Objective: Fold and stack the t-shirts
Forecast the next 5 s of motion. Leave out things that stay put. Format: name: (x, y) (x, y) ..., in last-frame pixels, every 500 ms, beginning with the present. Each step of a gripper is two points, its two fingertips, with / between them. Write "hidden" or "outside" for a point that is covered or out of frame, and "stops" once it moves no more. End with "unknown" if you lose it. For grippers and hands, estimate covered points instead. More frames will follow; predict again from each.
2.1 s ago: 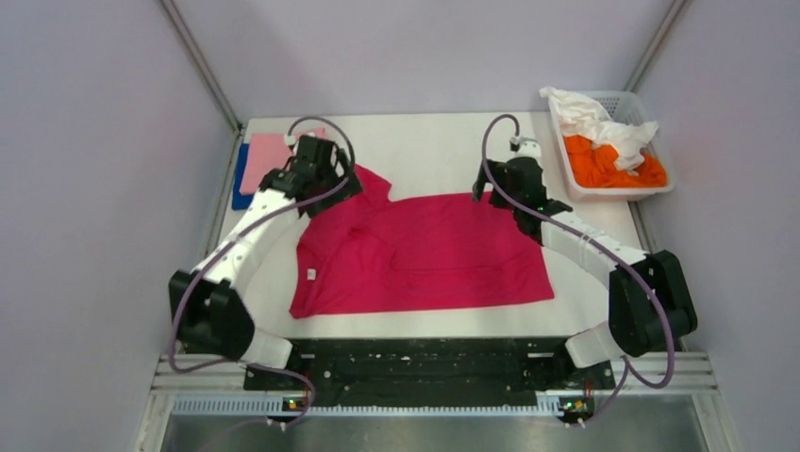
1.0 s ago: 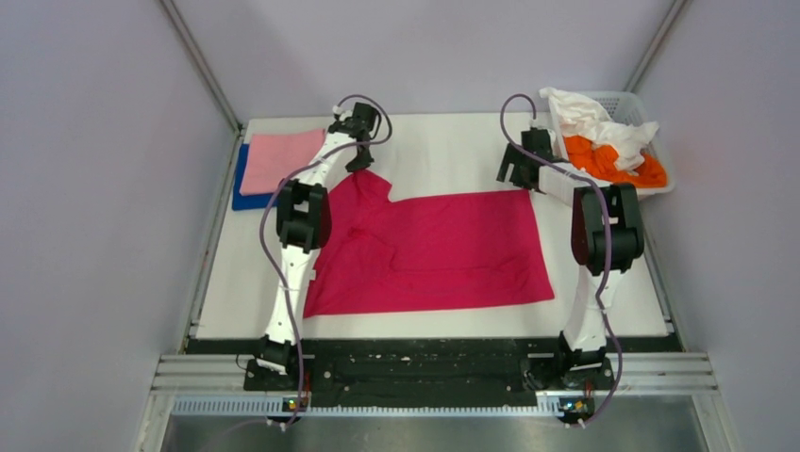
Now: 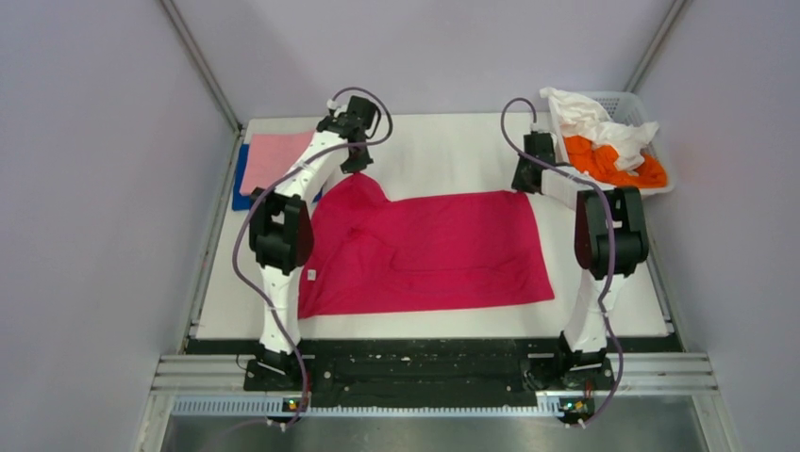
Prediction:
crimson t-shirt: (418, 251) (421, 255) (425, 265) stops
robot's left gripper: (354, 170)/(354, 170) (345, 199)/(345, 199) (332, 235)/(332, 235) (335, 244)/(335, 244) (336, 242)/(336, 242) (336, 241)/(336, 241) (335, 241)/(335, 241) (332, 263)/(332, 263) (323, 301)/(348, 293) (338, 270)/(372, 258) (369, 269)/(401, 260)
robot's right gripper: (519, 185)/(519, 185) (524, 195)/(524, 195) (535, 195)/(535, 195) (510, 214)/(522, 218) (508, 213)/(519, 217) (516, 207)/(516, 207) (526, 199)/(526, 199) (535, 216)/(535, 216) (532, 246)/(558, 255) (492, 224)/(524, 231) (487, 234)/(519, 240)

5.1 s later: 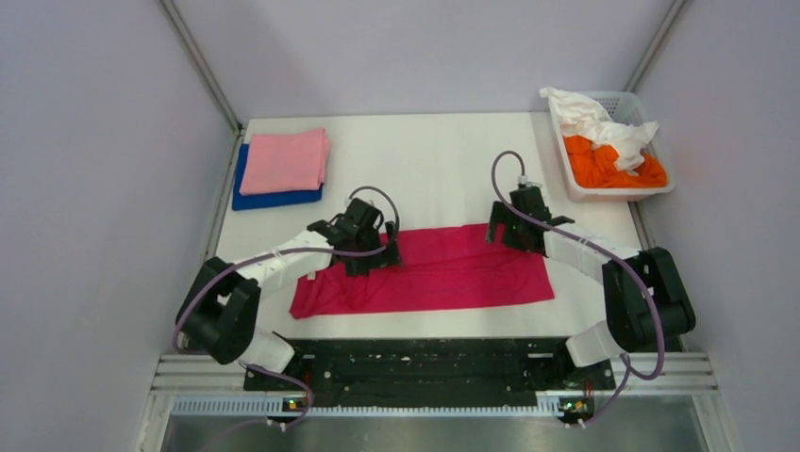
crimson t-shirt: (422, 270) (422, 270) (423, 266) (424, 255) (424, 227) stops
robot's left gripper: (370, 272)/(402, 264) (379, 289)/(412, 292) (331, 271)/(361, 254) (368, 197)/(395, 182) (440, 146)/(453, 125) (437, 133)/(455, 114) (375, 175)/(403, 166) (359, 280)/(390, 273) (358, 308)/(389, 302) (368, 321)/(390, 316) (383, 313)/(383, 313)
robot's right gripper: (490, 237)/(523, 244) (495, 231)/(527, 240) (483, 226)/(514, 233) (469, 263)/(500, 269) (432, 312)/(457, 302) (427, 296)/(453, 288) (444, 299)/(446, 298) (438, 295)/(438, 295) (415, 302)/(439, 295) (439, 296)/(461, 292) (454, 311)/(454, 311)

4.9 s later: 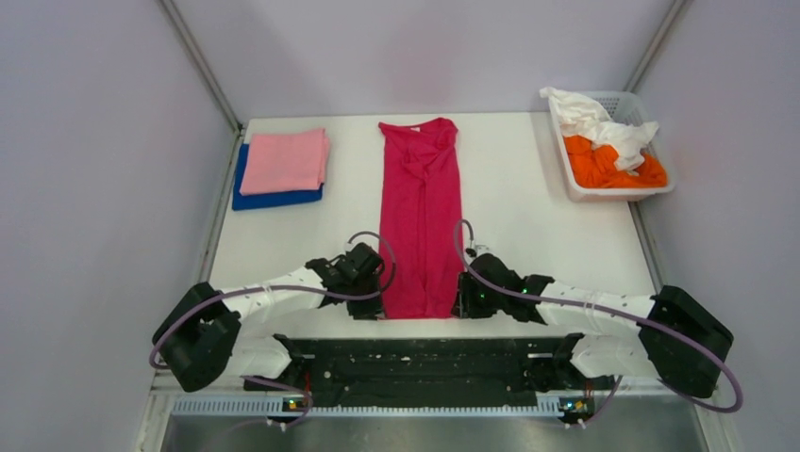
crimson t-shirt: (421, 221) (422, 229) (422, 207) (422, 193) (422, 189) (422, 189) (422, 189) (422, 189) (422, 189) (422, 195) (414, 224)
robot's left gripper: (377, 316)/(385, 315) (381, 317)/(381, 317) (391, 250)/(391, 250) (383, 189)/(383, 189) (372, 187)/(399, 178) (355, 221)/(385, 211) (342, 253)/(373, 240) (353, 246)/(380, 233) (376, 241)/(388, 235) (385, 239)/(385, 239) (372, 283)/(372, 283)
robot's right gripper: (453, 311)/(461, 311) (459, 324)/(459, 324) (448, 258)/(448, 258) (451, 196)/(451, 196) (443, 185)/(464, 189) (427, 201)/(455, 201) (389, 192)/(415, 190) (416, 186)/(444, 188) (455, 229)/(476, 235) (457, 247)/(457, 247) (454, 288)/(454, 288)

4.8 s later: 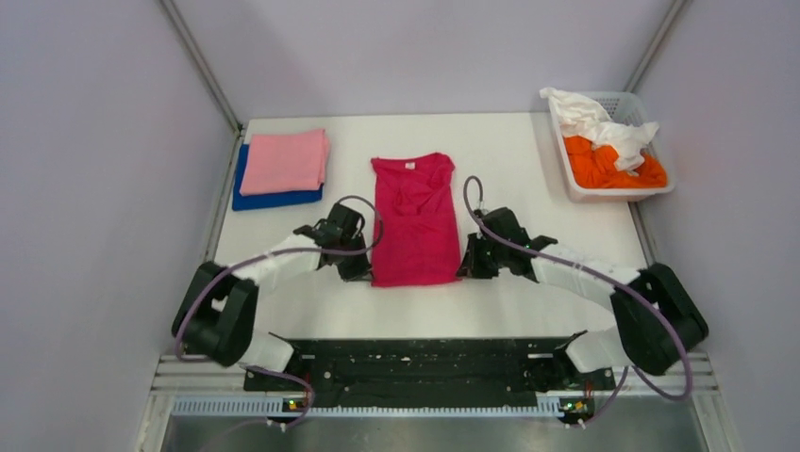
crimson t-shirt: (415, 222) (414, 227) (412, 228) (413, 220) (415, 216) (416, 214) (417, 210) (363, 174) (321, 145) (305, 139) (293, 151)
robot's left gripper: (373, 277)/(373, 277) (365, 264)/(365, 264) (364, 196)/(364, 196) (376, 180)/(376, 180) (353, 180)/(381, 167) (367, 220)/(393, 209) (387, 207)/(387, 207) (334, 167)/(334, 167) (306, 126)/(306, 126) (294, 115)/(294, 115) (262, 137)/(263, 137)
robot's right gripper: (458, 274)/(458, 274) (456, 268)/(456, 268) (457, 202)/(457, 202) (463, 191)/(463, 191) (454, 171)/(480, 180) (482, 193)/(512, 202) (519, 207)/(553, 218) (523, 212)/(558, 221) stops

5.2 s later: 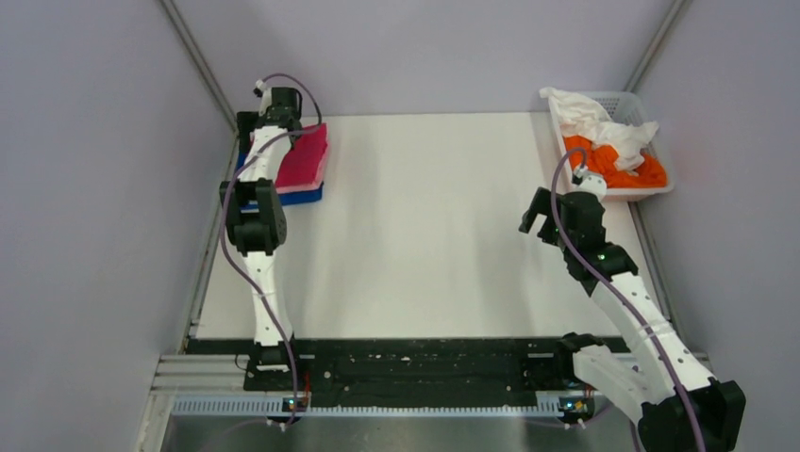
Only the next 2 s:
robot's left gripper: (240, 150)/(270, 148) (255, 145)/(287, 133) (311, 184)/(336, 168) (312, 179)/(338, 162) (323, 241)/(354, 230)
robot's right gripper: (527, 215)/(563, 226) (525, 213)/(560, 226) (523, 218)/(557, 230) (522, 219)/(556, 231) (523, 239)/(556, 251)

